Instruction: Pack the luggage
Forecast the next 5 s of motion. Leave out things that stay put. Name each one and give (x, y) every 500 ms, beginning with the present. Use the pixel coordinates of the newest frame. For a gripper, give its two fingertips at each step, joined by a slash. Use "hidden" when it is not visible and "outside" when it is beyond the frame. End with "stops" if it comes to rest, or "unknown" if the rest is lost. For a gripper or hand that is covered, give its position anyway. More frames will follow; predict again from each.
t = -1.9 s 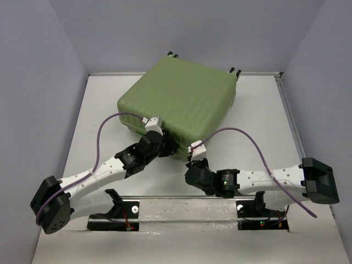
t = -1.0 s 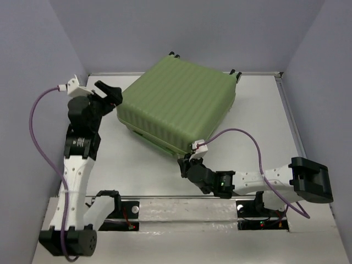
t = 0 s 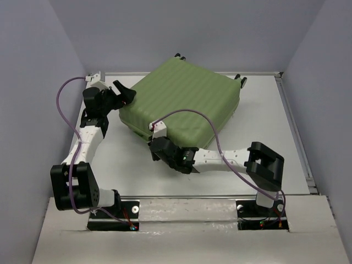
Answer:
robot's left gripper: (123, 98)/(136, 93) (124, 102)/(137, 97) (127, 105)/(141, 100) (134, 112)/(149, 109) (152, 127)/(168, 126) (167, 133)/(183, 133) (124, 93)/(137, 85) (123, 96)/(129, 83) (129, 91)/(133, 80) (129, 86)/(132, 75) (124, 66)/(128, 55)
robot's right gripper: (148, 148)/(148, 148) (127, 164)/(140, 152) (214, 109)/(231, 113) (216, 101)/(231, 107) (200, 66)/(213, 69) (199, 54)/(209, 58) (213, 78)/(213, 78) (197, 152)/(206, 144) (198, 159)/(206, 151) (199, 162)/(208, 155) (202, 157)/(208, 153)

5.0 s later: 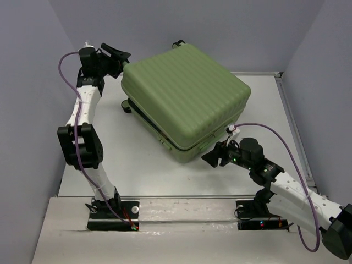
green hard-shell suitcase: (184, 100) (183, 103) (183, 104) (183, 104) (183, 104) (183, 103) (186, 102) (190, 100) stops
robot's left gripper: (124, 65)/(129, 54) (121, 86)/(126, 75) (109, 88)/(118, 75) (126, 114)/(128, 111) (165, 152)/(167, 151) (174, 154)/(176, 153) (179, 151)/(181, 151) (180, 147)/(186, 147) (128, 106)/(141, 99) (126, 85)/(136, 75) (128, 79)/(137, 69)
robot's right gripper: (201, 157)/(208, 153) (207, 153)/(210, 152) (212, 140)/(219, 139) (213, 137)/(218, 136) (210, 138)/(214, 137) (211, 138)/(211, 138) (198, 158)/(198, 158) (185, 156)/(185, 156) (176, 158)/(176, 158) (176, 158)/(176, 158) (174, 160)/(174, 160)

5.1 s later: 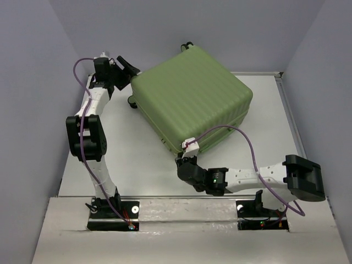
green hard-shell suitcase: (190, 101) (190, 101) (183, 105) (168, 109) (170, 110) (175, 108) (176, 107) stops
robot's left gripper: (130, 80)/(139, 70) (132, 75)/(136, 68) (123, 87)/(126, 79) (103, 116)/(106, 107) (107, 123)/(110, 114) (113, 122)/(117, 114) (114, 120)/(118, 111) (114, 120)/(119, 111) (116, 121)/(120, 113) stops
robot's right gripper: (174, 161)/(174, 161) (166, 171)/(180, 165) (209, 144)/(209, 144) (208, 127)/(212, 127) (214, 148)/(214, 148) (201, 158)/(207, 156) (209, 155)/(215, 153) (209, 155)/(215, 153) (205, 155)/(207, 154) (208, 153)/(215, 152) (214, 152)/(219, 152)

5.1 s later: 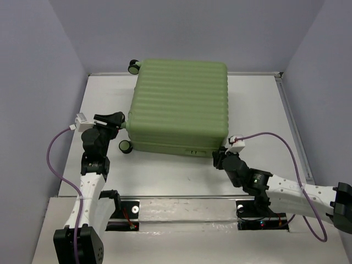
green hard-shell suitcase: (178, 107) (179, 107) (179, 108) (158, 100) (156, 100) (156, 100) (158, 100) (169, 102) (184, 105) stops
robot's left gripper: (117, 121)/(121, 113) (118, 121)/(122, 113) (119, 121)/(124, 113) (139, 130)/(139, 130) (142, 134)/(142, 134) (121, 119)/(132, 112) (102, 119)/(112, 107) (99, 118)/(109, 106) (110, 115)/(118, 102) (118, 113)/(125, 100) (120, 109)/(124, 99)
robot's right gripper: (213, 152)/(218, 151) (213, 152)/(213, 152) (204, 151)/(204, 151) (166, 150)/(166, 150) (178, 155)/(185, 152) (200, 130)/(209, 133) (195, 125)/(198, 126) (226, 123)/(228, 124) (229, 122)/(236, 125) (232, 122)/(241, 125) (223, 137)/(231, 138)

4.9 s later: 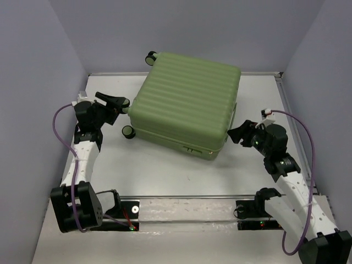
robot's left gripper: (120, 110)/(124, 98) (123, 107)/(124, 101) (121, 108)/(125, 96) (122, 109)/(125, 97) (120, 105)/(123, 92) (120, 100)/(122, 92) (119, 115)/(120, 108) (124, 123)/(126, 116) (124, 123)/(126, 117) (126, 123)/(128, 117) (137, 125)/(140, 120)
robot's right gripper: (227, 131)/(236, 132) (209, 155)/(216, 154) (201, 163)/(210, 159) (194, 160)/(201, 157) (193, 159)/(203, 156) (195, 156)/(206, 155) (206, 148)/(216, 148) (221, 143)/(225, 143) (222, 142)/(225, 142) (222, 141)/(224, 141) (168, 151)/(168, 151)

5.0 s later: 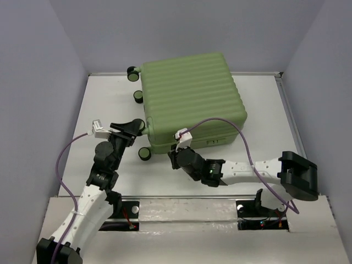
green hard-shell suitcase: (190, 104) (192, 104) (193, 104) (193, 104) (196, 105) (200, 106) (196, 107) (194, 104) (194, 104) (194, 104) (196, 101)
robot's left gripper: (137, 125)/(140, 120) (141, 128)/(145, 122) (142, 129)/(146, 123) (144, 130)/(149, 125) (148, 131)/(152, 126) (171, 127)/(179, 125) (190, 130)/(190, 130) (146, 111)/(164, 112) (148, 122)/(165, 126) (136, 121)/(154, 124) (156, 123)/(165, 125)
robot's right gripper: (168, 151)/(168, 151) (157, 157)/(157, 157) (191, 151)/(198, 150) (183, 149)/(190, 146) (188, 146)/(188, 146) (176, 157)/(176, 157) (158, 151)/(158, 151) (177, 161)/(191, 157) (216, 148)/(216, 148) (228, 142)/(228, 142) (231, 132)/(231, 132)

